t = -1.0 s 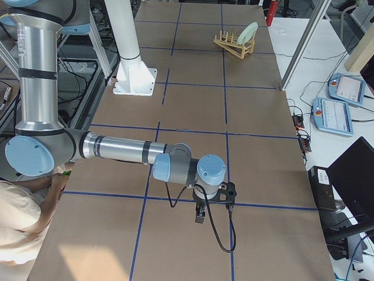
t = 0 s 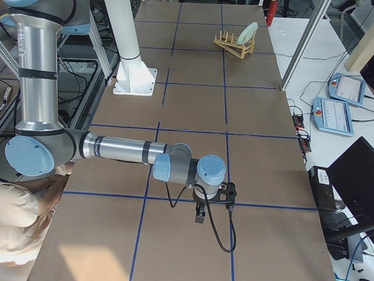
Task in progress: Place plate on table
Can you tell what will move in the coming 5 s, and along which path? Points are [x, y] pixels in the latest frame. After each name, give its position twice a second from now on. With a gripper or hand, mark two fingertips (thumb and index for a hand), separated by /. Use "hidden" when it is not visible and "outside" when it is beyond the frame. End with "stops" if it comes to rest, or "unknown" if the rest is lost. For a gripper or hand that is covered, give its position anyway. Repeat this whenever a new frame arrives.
pale green plate: [247, 34] [247, 34] [247, 34] [247, 34] [247, 34] [247, 34] [247, 34] [247, 34] [248, 31] [249, 26] [241, 29]
person's hand: [61, 175]/[68, 173] [61, 176]/[68, 174] [61, 177]/[68, 175] [61, 177]/[68, 175] [61, 177]/[68, 175] [61, 177]/[68, 175] [61, 177]/[68, 175] [61, 177]/[68, 175] [59, 178]/[66, 178] [57, 180]/[64, 181] [57, 180]/[64, 181]
robot's left gripper: outside outside outside [240, 11]/[246, 7] [245, 19]/[253, 13] [246, 26]/[255, 19] [249, 29]/[257, 23] [253, 29]/[259, 24] [257, 25]/[257, 24] [256, 17]/[256, 17] [250, 24]/[250, 24]

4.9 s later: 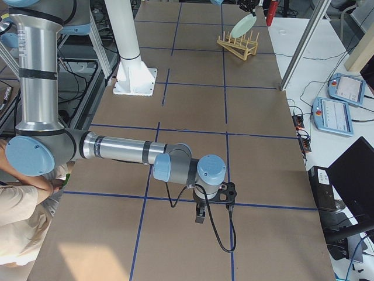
pale green plate: [244, 26] [223, 48] [211, 55] [200, 61] [197, 63] stops
person's hand: [57, 180]/[64, 181] [57, 180]/[64, 181] [57, 180]/[64, 181] [57, 180]/[64, 181] [59, 179]/[66, 178] [61, 177]/[69, 174] [61, 177]/[68, 176] [59, 179]/[66, 179] [57, 178]/[64, 179] stops
robot's left gripper: [251, 21]/[252, 21] [231, 50]/[231, 50] [207, 68]/[207, 69] [202, 71]/[203, 71] [201, 63]/[204, 69] [217, 42]/[220, 49] [229, 16]/[229, 22] outside/[221, 4] outside stops

